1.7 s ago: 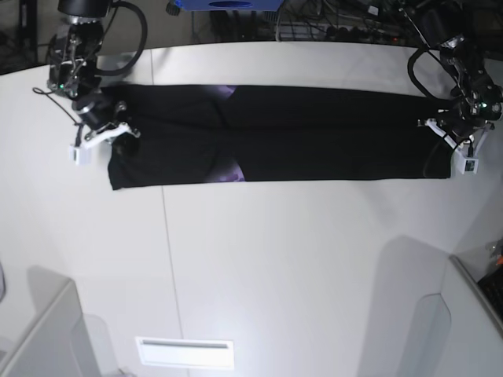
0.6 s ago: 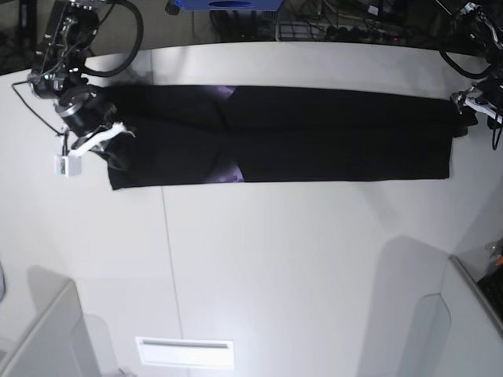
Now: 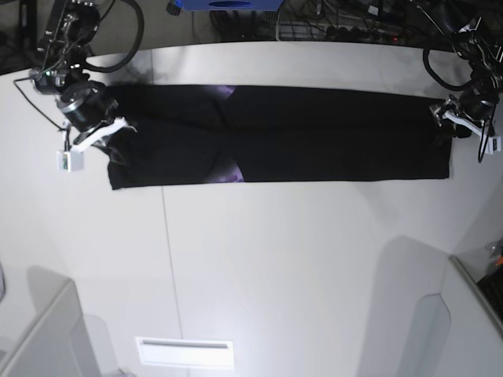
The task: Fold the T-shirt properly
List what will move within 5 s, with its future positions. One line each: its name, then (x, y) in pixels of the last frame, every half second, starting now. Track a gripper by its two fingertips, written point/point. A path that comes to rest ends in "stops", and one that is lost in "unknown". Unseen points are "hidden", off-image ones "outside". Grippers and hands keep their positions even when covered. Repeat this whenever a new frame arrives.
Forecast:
black T-shirt with orange and purple print: (274, 134) (286, 133) (293, 133) (279, 133) (265, 133) (256, 134) (253, 134) stops
robot's left gripper: (457, 137)/(429, 144) (444, 137)/(442, 138) (464, 148)/(462, 148) (400, 145)/(397, 144) (344, 142)/(341, 141) (314, 145)/(311, 144) (297, 142)/(294, 141) (294, 146)/(291, 145) (294, 144)/(291, 143) (292, 138)/(289, 137) (291, 140)/(288, 139)

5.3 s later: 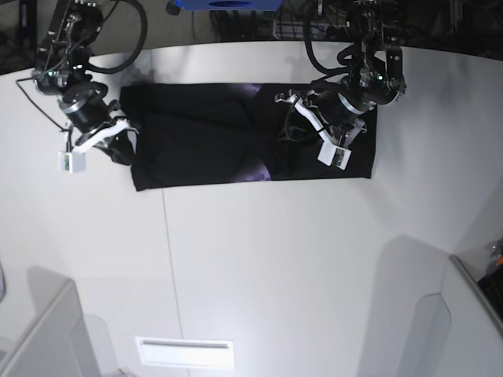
black T-shirt with orange and purple print: (251, 134) (251, 134) (251, 134) (251, 134) (251, 134) (251, 134) (251, 134) (237, 138) (246, 137) (274, 134) (280, 137)
robot's left gripper: (299, 143)/(279, 136) (286, 148)/(261, 137) (428, 133)/(428, 133) (417, 118)/(417, 118) (415, 126)/(415, 126) (392, 130)/(391, 130) (379, 135)/(379, 135) (396, 135)/(396, 135) (363, 145)/(363, 145) (347, 146)/(347, 146) (347, 146)/(347, 146)
robot's right gripper: (124, 168)/(124, 168) (125, 167)/(125, 167) (145, 162)/(132, 152) (141, 153)/(122, 145) (159, 150)/(140, 143) (160, 147)/(144, 141) (152, 149)/(150, 149) (132, 168)/(129, 167) (165, 171)/(162, 171) (250, 152)/(247, 152) (277, 159)/(274, 159)

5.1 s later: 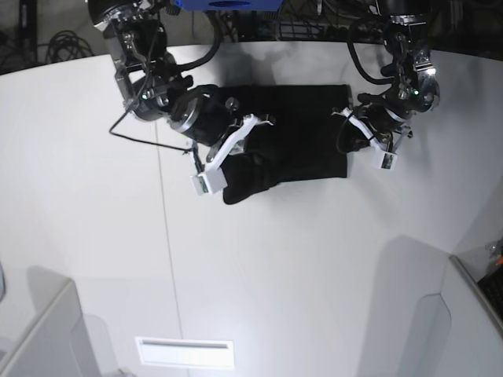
black T-shirt with orange and purple print: (280, 137) (275, 138) (278, 138) (282, 138) (283, 137) (284, 137) (280, 139) (264, 144) stops
robot's left gripper: (347, 146)/(347, 146) (348, 146)/(348, 146) (348, 144)/(348, 144) (346, 139)/(346, 139) (346, 137)/(346, 137) (346, 135)/(346, 135) (336, 138)/(336, 138) (312, 139)/(312, 139) (313, 136)/(313, 136) (361, 115)/(361, 114) (416, 101)/(415, 101)
robot's right gripper: (270, 166)/(266, 166) (254, 170)/(251, 171) (266, 158)/(263, 159) (282, 168)/(279, 169) (284, 166)/(281, 166) (299, 159)/(296, 160) (303, 164)/(300, 165) (267, 179)/(264, 179) (285, 166)/(282, 166) (283, 168)/(280, 168) (292, 165)/(272, 166)

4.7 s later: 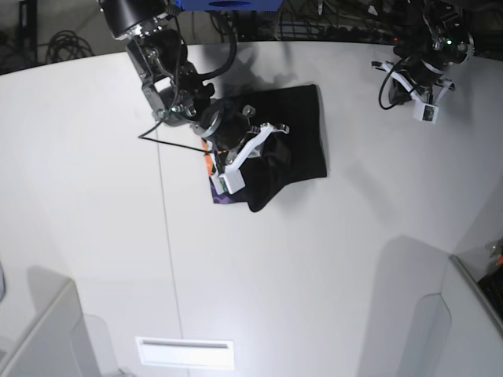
robot's left gripper: (387, 103)/(387, 103) (423, 101)/(423, 101) (443, 101)/(443, 101) (463, 99)/(463, 99) (462, 99)/(462, 99) (462, 99)/(462, 99) (462, 98)/(462, 98) (463, 100)/(463, 100) (444, 104)/(444, 104) (387, 130)/(350, 124) (344, 138)/(311, 134)
robot's right gripper: (282, 167)/(279, 168) (292, 164)/(272, 165) (333, 135)/(318, 141) (230, 202)/(230, 202) (252, 170)/(252, 170) (337, 133)/(337, 133) (263, 171)/(263, 171) (334, 161)/(333, 161) (248, 162)/(248, 162) (194, 153)/(194, 153) (168, 159)/(167, 159)

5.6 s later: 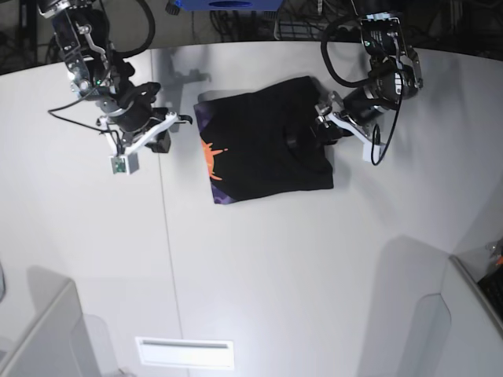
black T-shirt with orange and purple print: (268, 141) (266, 134) (263, 128) (265, 125) (262, 126) (253, 130) (245, 134) stops
robot's left gripper: (320, 143)/(304, 146) (310, 141)/(306, 141) (302, 147)/(298, 144) (278, 161)/(277, 155) (267, 173)/(268, 167) (256, 166)/(257, 161) (241, 166)/(242, 161) (241, 172)/(243, 163) (237, 223)/(242, 192) (306, 250)/(305, 250) (366, 120)/(366, 120)
robot's right gripper: (163, 156)/(163, 156) (162, 156)/(162, 155) (139, 162)/(139, 161) (104, 126)/(104, 126) (105, 109)/(105, 109) (107, 117)/(107, 117) (106, 118)/(106, 118) (106, 119)/(106, 119) (107, 120)/(107, 120) (82, 117)/(82, 116) (94, 60)/(94, 60)

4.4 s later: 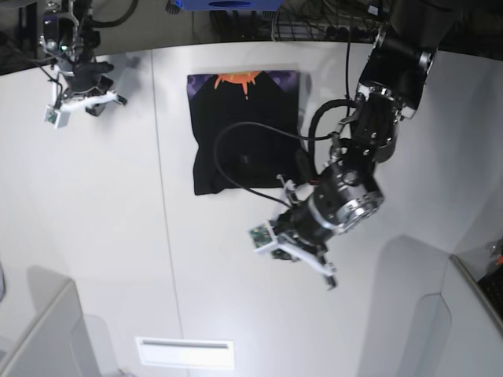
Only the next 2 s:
robot's left gripper: (269, 254)/(269, 254) (362, 153)/(362, 153) (361, 38)/(361, 38) outside outside
robot's right gripper: (95, 119)/(95, 119) (97, 68)/(97, 68) (105, 27)/(105, 27) outside outside

